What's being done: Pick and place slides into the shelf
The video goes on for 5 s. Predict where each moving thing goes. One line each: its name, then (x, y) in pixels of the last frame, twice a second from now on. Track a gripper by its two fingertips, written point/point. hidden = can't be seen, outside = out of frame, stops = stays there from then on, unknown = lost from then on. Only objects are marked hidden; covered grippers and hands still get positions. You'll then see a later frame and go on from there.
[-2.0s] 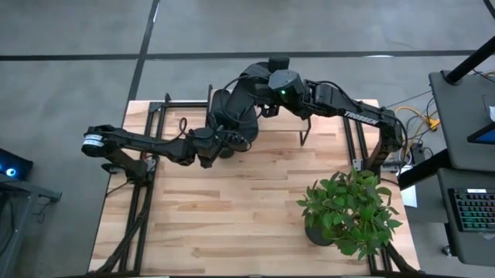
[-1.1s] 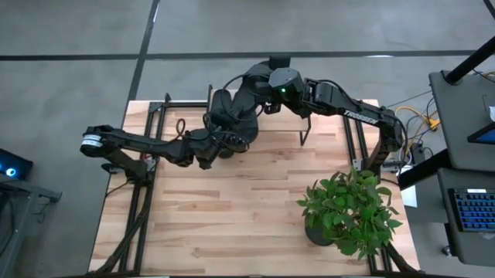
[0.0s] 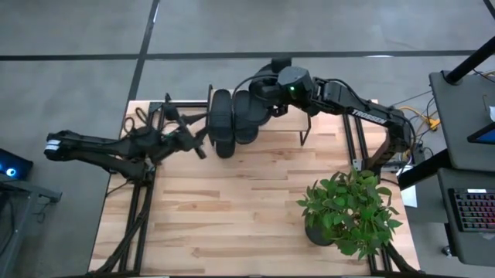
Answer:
black slide sandal: (261, 95) (264, 102) (270, 104) (272, 106) (272, 111) (272, 114) stops
robot's left gripper: (206, 112)/(211, 119) (202, 122)/(206, 130) (201, 123)/(205, 131) (201, 123)/(205, 131) (201, 124)/(205, 132) (202, 124)/(206, 132) (203, 125)/(207, 133) (204, 125)/(207, 133) (204, 125)/(208, 133) (207, 127)/(210, 135) (219, 142)/(220, 150)
robot's right gripper: (264, 80)/(264, 80) (268, 86)/(268, 86) (270, 91)/(270, 91) (273, 93)/(273, 93) (274, 99)/(274, 99) (274, 102)/(274, 102) (271, 102)/(271, 102) (271, 104)/(272, 103) (273, 105)/(274, 99) (272, 102)/(275, 96) (278, 112)/(280, 106)

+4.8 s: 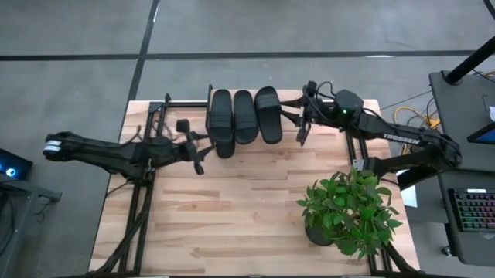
black slide sandal: (225, 135) (225, 135) (225, 135) (225, 135) (225, 135) (227, 143) (235, 156) (240, 167) (241, 176) stops
robot's left gripper: (213, 133)/(216, 141) (223, 152)/(223, 159) (225, 153)/(225, 160) (227, 153)/(227, 159) (228, 152)/(228, 157) (229, 160)/(229, 161) (230, 177)/(229, 178) (223, 185)/(222, 186) (214, 195)/(213, 196) (204, 195)/(203, 196) (198, 190)/(198, 192)
robot's right gripper: (277, 109)/(278, 103) (278, 115)/(279, 109) (278, 115)/(279, 110) (278, 115)/(279, 110) (278, 115)/(279, 110) (279, 114)/(280, 110) (287, 112)/(288, 108) (289, 113)/(290, 108) (290, 123)/(290, 117) (292, 147)/(290, 141) (289, 168)/(285, 156)

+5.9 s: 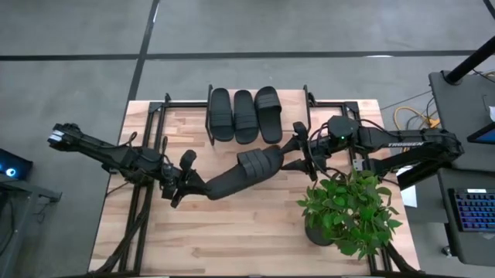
black slide sandal: (245, 173) (243, 147) (242, 121) (241, 106) (241, 106) (241, 106) (242, 106) (244, 105) (255, 100) (274, 101) (284, 104)
robot's left gripper: (207, 190)/(207, 191) (216, 158)/(216, 159) (227, 139)/(228, 140) (233, 140)/(233, 141) (233, 140)/(233, 141) (233, 141)/(233, 142) (232, 141)/(233, 142) (229, 138)/(231, 144) (217, 147)/(220, 158) (208, 146)/(212, 158) (208, 146)/(212, 158)
robot's right gripper: (280, 168)/(276, 156) (281, 143)/(282, 129) (268, 125)/(272, 111) (249, 118)/(250, 104) (240, 109)/(240, 97) (242, 102)/(242, 91) (244, 95)/(244, 94) (246, 92)/(246, 91) (257, 86)/(257, 86) (278, 85)/(278, 85) (290, 86)/(290, 86)

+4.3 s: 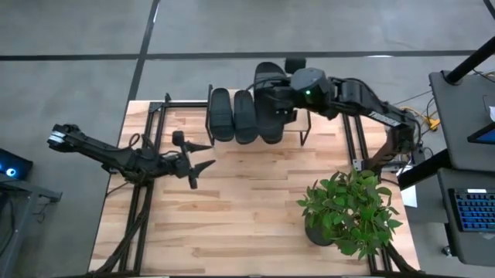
black slide sandal: (270, 100) (280, 103) (289, 104) (293, 106) (295, 108) stops
robot's left gripper: (210, 146)/(213, 158) (208, 147)/(212, 158) (207, 146)/(211, 158) (208, 147)/(212, 158) (208, 146)/(212, 158) (208, 147)/(212, 159) (208, 147)/(212, 159) (208, 147)/(212, 159) (208, 147)/(212, 159) (202, 139)/(207, 152) (198, 139)/(202, 152)
robot's right gripper: (271, 85)/(271, 85) (283, 87)/(283, 87) (292, 89)/(292, 89) (298, 89)/(298, 89) (295, 94)/(295, 94) (295, 96)/(295, 96) (295, 99)/(297, 92) (295, 96)/(298, 88) (290, 102)/(293, 92) (286, 105)/(287, 98) (306, 156)/(306, 156)

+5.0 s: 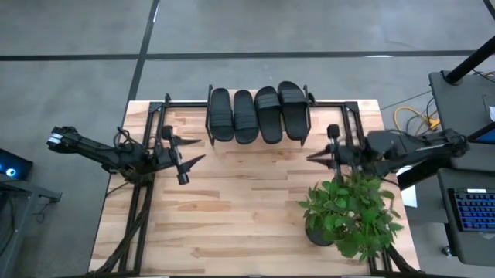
robot's left gripper: (198, 139)/(202, 152) (199, 140)/(203, 153) (200, 141)/(204, 154) (201, 141)/(205, 154) (203, 142)/(207, 155) (204, 144)/(208, 155) (214, 158)/(214, 159) (203, 151)/(203, 151) (194, 157)/(194, 157) (196, 163)/(196, 163) (197, 165)/(197, 165)
robot's right gripper: (306, 156)/(306, 156) (319, 141)/(319, 141) (320, 134)/(320, 134) (324, 145)/(324, 144) (318, 157)/(318, 157) (313, 158)/(313, 158) (313, 157)/(313, 157) (313, 157)/(313, 157) (313, 157)/(313, 157) (313, 158)/(313, 158) (312, 163)/(312, 163)

